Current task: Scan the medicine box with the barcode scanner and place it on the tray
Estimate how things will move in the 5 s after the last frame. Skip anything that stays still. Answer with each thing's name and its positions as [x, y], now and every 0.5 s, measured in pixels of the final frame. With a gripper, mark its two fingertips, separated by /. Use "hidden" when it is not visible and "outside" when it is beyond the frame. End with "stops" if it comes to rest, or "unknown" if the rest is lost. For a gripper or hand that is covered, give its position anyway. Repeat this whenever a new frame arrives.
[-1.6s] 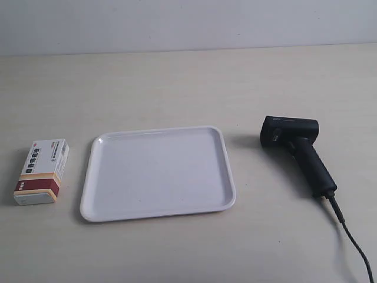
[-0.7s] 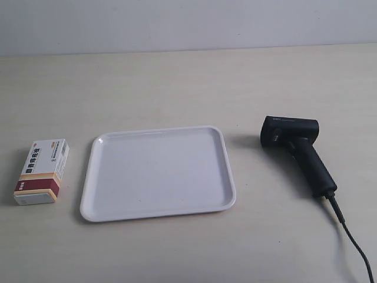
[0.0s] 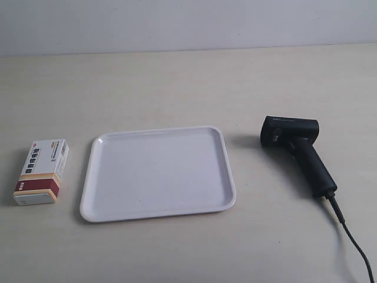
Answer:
white and red medicine box: [42, 172] [42, 172] [42, 172] [48, 157] [76, 129] [134, 131] [139, 135] [140, 135] [146, 136] [162, 148] [167, 150]
black barcode scanner: [300, 150] [300, 150] [300, 150] [300, 150] [300, 150] [300, 150] [301, 150] [299, 147] [292, 149] [290, 154] [296, 154]
robot's left gripper: outside outside [0, 147]/[57, 148] [26, 167]/[59, 170] [73, 104]/[101, 119] [128, 122]/[144, 148] [130, 124]/[146, 149] [133, 124]/[150, 148] [143, 125]/[152, 155] [159, 130]/[164, 163] [169, 134]/[171, 170]
robot's right gripper: outside outside outside outside outside [308, 146]/[347, 150] [276, 145]/[317, 144] [285, 144]/[313, 143] [276, 156]/[301, 149] [273, 162]/[294, 150] [280, 161]/[302, 150]

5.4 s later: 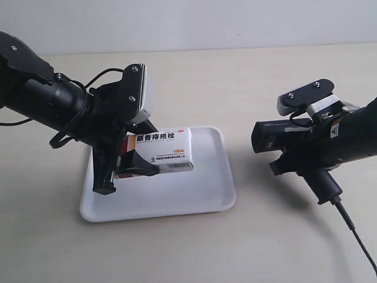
white and red medicine box: [154, 153] [153, 158] [153, 159] [153, 159] [153, 159] [148, 166] [144, 161] [144, 158] [143, 156] [141, 155] [139, 153]
black barcode scanner: [297, 154] [295, 160] [296, 160] [296, 160] [295, 159] [301, 166] [302, 168] [302, 168] [305, 168] [313, 166] [305, 157]
robot's left gripper: [159, 140]/[157, 174] [157, 146]/[155, 178] [157, 147]/[155, 179] [156, 147]/[155, 179] [156, 147]/[155, 179] [155, 152]/[148, 185] [151, 148]/[144, 182] [152, 146]/[145, 180] [151, 143]/[145, 177] [150, 141]/[144, 175] [144, 141]/[140, 173]
robot's right gripper: [281, 162]/[304, 152] [280, 166]/[302, 159] [272, 165]/[309, 158] [274, 166]/[308, 163] [279, 165]/[302, 162] [285, 173]/[309, 164] [285, 176]/[309, 167] [285, 175]/[308, 166] [287, 181]/[311, 172] [295, 171]/[320, 162] [288, 170]/[312, 161]

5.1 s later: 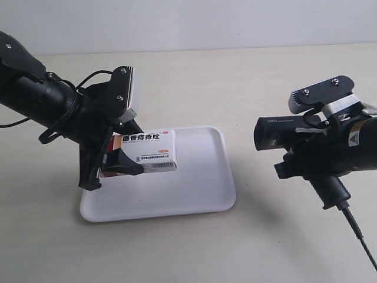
white and red medicine box: [139, 153] [145, 170] [146, 172] stops
black barcode scanner: [302, 155] [302, 161] [303, 162] stops
robot's left gripper: [145, 141]/[141, 173] [149, 159]/[150, 187] [149, 159]/[151, 188] [144, 115]/[156, 163] [98, 109]/[100, 112] [1, 172]/[4, 176] outside outside stops
robot's right gripper: [285, 161]/[309, 153] [285, 168]/[308, 161] [282, 170]/[305, 164] [282, 139]/[329, 134] outside outside outside outside outside outside outside

